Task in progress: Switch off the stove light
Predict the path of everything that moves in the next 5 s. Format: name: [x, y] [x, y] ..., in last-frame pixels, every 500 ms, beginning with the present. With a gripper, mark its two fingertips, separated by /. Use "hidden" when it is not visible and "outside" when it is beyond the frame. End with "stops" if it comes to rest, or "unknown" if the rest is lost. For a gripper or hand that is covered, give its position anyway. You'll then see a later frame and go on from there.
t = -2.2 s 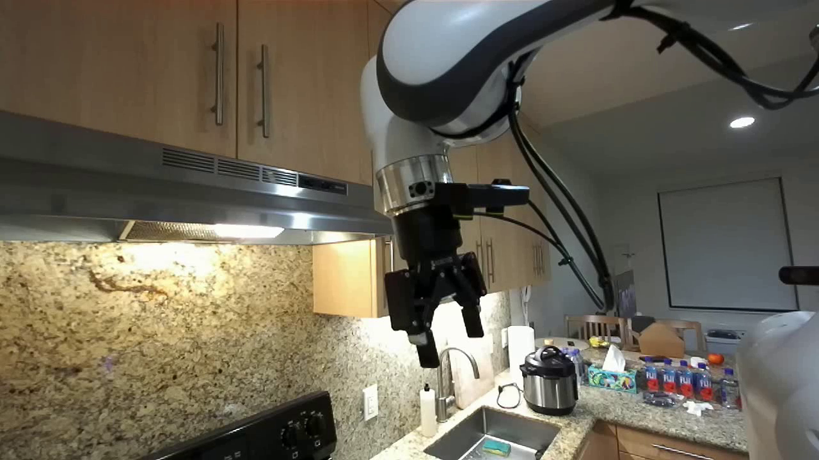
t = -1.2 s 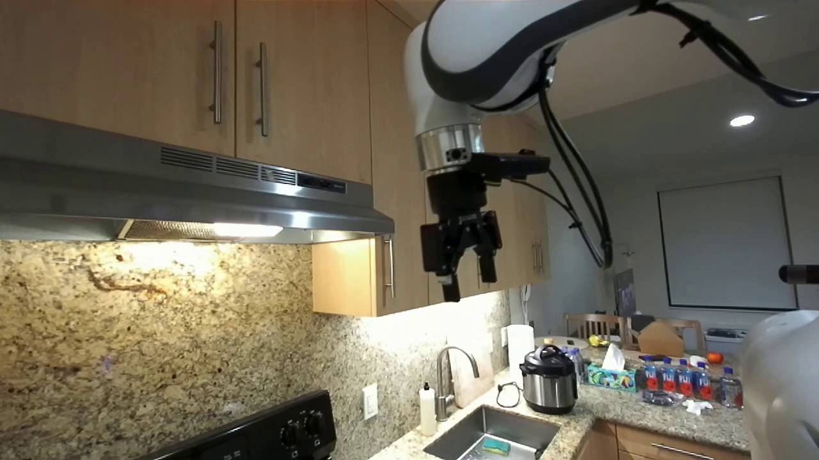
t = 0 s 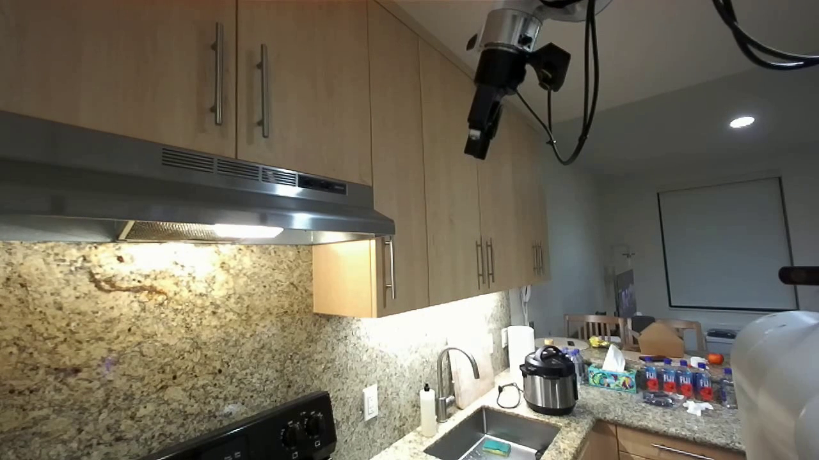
gripper: [480, 159]/[471, 156] [481, 158]/[472, 155] [454, 177]/[435, 172] [427, 191]/[401, 191] [409, 194]/[382, 196] [403, 190]/[375, 191] [375, 183]/[344, 184] [370, 184]/[338, 183] stops

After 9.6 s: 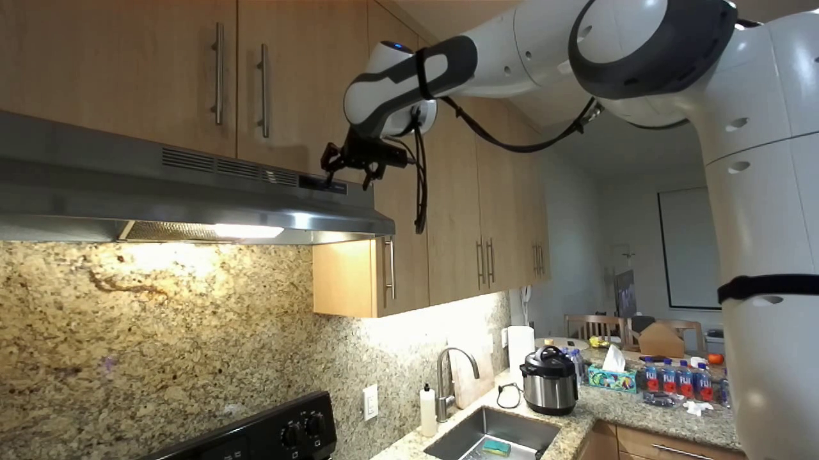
gripper: [363, 188]/[330, 183] [363, 190]/[331, 185] [360, 190]/[328, 185] [362, 194]/[329, 189] [364, 193]/[332, 188] [368, 196]/[336, 192] [372, 190]/[341, 184] [386, 182]/[354, 175] [393, 163]/[356, 160] [393, 189]/[354, 188] [411, 255]/[377, 256]

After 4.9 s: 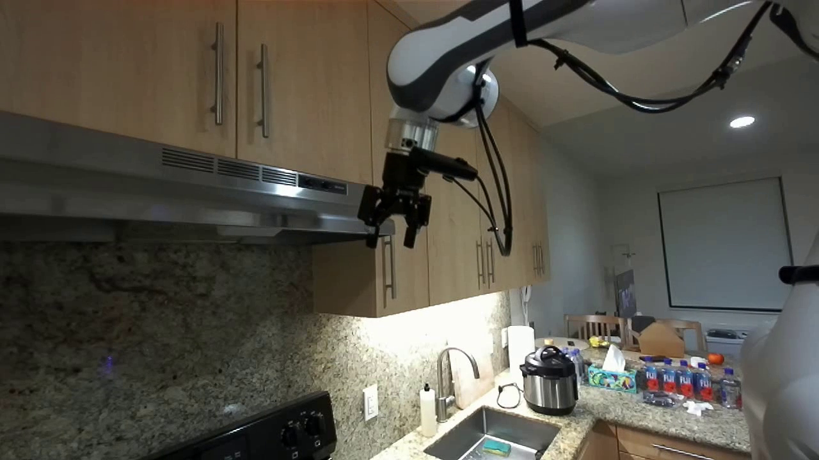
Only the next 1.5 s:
gripper: [407, 246]/[372, 247] [420, 297]/[394, 302] stops

